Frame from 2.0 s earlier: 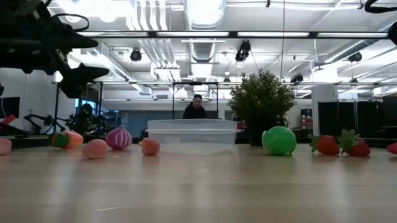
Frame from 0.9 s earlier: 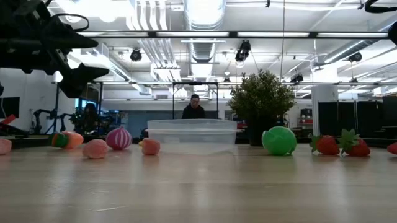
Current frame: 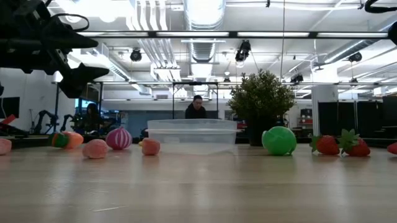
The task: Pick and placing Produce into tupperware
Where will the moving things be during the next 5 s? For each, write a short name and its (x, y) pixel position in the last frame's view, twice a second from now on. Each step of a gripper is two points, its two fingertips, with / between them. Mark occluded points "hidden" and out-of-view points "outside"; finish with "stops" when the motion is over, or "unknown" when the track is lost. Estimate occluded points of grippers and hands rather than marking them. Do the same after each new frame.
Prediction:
robot's left gripper: (103, 80)/(93, 57) (103, 80)/(93, 57) (103, 80)/(93, 57) (103, 80)/(93, 57) (103, 80)/(93, 57) (103, 80)/(93, 57) (103, 80)/(93, 57) (105, 81)/(97, 59) (107, 59)/(97, 34) (106, 43)/(93, 16) (106, 43)/(93, 16)
robot's right gripper: outside outside outside outside outside outside (317, 28)/(311, 49) outside/(315, 15) outside/(319, 3) outside (326, 40)/(330, 44)

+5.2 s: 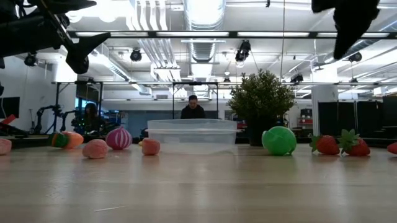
toy strawberry with large leaves: (355, 144) (355, 144) (355, 144) (355, 144) (356, 144) (367, 145) (380, 146) stops
robot's right gripper: (336, 58)/(336, 60) (359, 99)/(349, 97) (364, 116)/(352, 113) (367, 139)/(354, 132) (369, 154)/(357, 145) (355, 148)/(350, 144) (357, 126)/(355, 125) (374, 126)/(371, 125) (386, 130)/(363, 124) (396, 136)/(367, 131) outside/(371, 141)

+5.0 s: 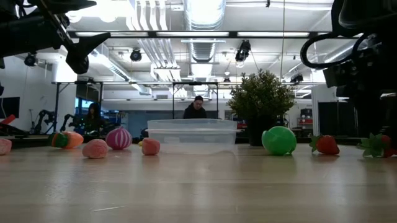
toy strawberry with large leaves: (380, 146) (379, 145) (378, 145) (377, 145) (378, 133) (356, 79) (263, 53) (222, 94) (202, 138) (207, 139) (207, 139)
robot's left gripper: (106, 43)/(93, 16) (106, 43)/(93, 16) (106, 43)/(93, 16) (106, 43)/(93, 16) (106, 43)/(93, 16) (106, 43)/(93, 16) (105, 41)/(93, 14) (99, 29)/outside (89, 14)/outside (91, 17)/outside (93, 20)/outside
robot's right gripper: outside/(371, 141) outside/(377, 147) outside/(379, 150) (388, 154)/(374, 149) (388, 150)/(376, 146) (366, 80)/(359, 83) (262, 47)/(263, 53) (198, 80)/(201, 83) (204, 118)/(207, 117) (232, 58)/(239, 62) (281, 41)/(291, 48)

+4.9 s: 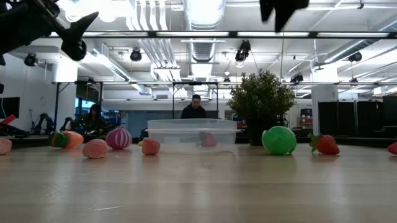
red toy strawberry: (325, 145) (325, 145) (325, 145) (325, 145) (326, 145) (327, 145) (327, 145) (303, 122) (272, 94) (247, 91) (225, 106)
robot's right gripper: (266, 24)/(277, 34) (317, 92)/(330, 91) (328, 133)/(345, 129) (326, 147)/(343, 144) (314, 150)/(329, 148) (321, 153)/(333, 151) (322, 153)/(333, 151) (324, 152)/(334, 151) (273, 102)/(282, 104) (227, 84)/(236, 89) (213, 110)/(221, 111)

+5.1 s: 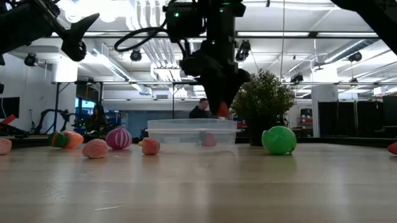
toy strawberry with large leaves: (207, 139) (205, 139) (204, 139) (204, 139) (204, 139) (208, 140) (213, 140) (215, 140) stops
red toy strawberry: (220, 109) (221, 139) (220, 139) (220, 139) (220, 139) (221, 140) (221, 141) (223, 140) stops
green toy cabbage: (279, 141) (279, 141) (279, 141) (279, 141) (279, 141) (280, 141) (281, 141) (267, 118) (251, 108) (234, 118) (216, 128)
robot's left gripper: (95, 22)/outside (95, 22)/outside (95, 22)/outside (95, 24)/outside (97, 29)/outside (96, 28)/outside (96, 29)/outside (96, 29)/outside (96, 30)/outside (94, 25)/outside (83, 5)/outside
robot's right gripper: (216, 114)/(224, 114) (223, 91)/(233, 91) (246, 83)/(270, 81) (258, 112)/(287, 107) (262, 133)/(295, 123) (266, 147)/(294, 134) (270, 153)/(293, 140) (266, 143)/(287, 134) (222, 85)/(245, 85) (199, 100)/(220, 101) (191, 120)/(212, 123)

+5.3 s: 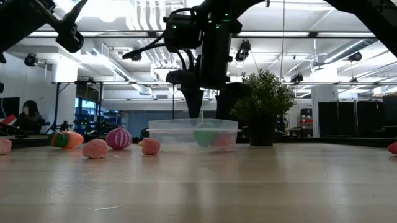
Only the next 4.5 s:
robot's left gripper: (83, 5)/outside (83, 6)/outside (87, 8)/outside outside (89, 7)/outside (103, 42)/(105, 25) (93, 51)/(102, 45) (91, 51)/(100, 42) (92, 64)/(105, 63) (112, 76)/(124, 78)
robot's right gripper: (194, 125)/(217, 127) (173, 87)/(192, 91) (183, 69)/(196, 73) (184, 67)/(195, 70) (184, 67)/(194, 70) (192, 69)/(201, 72) (199, 65)/(208, 68) (213, 5)/(222, 13) outside outside/(254, 3)

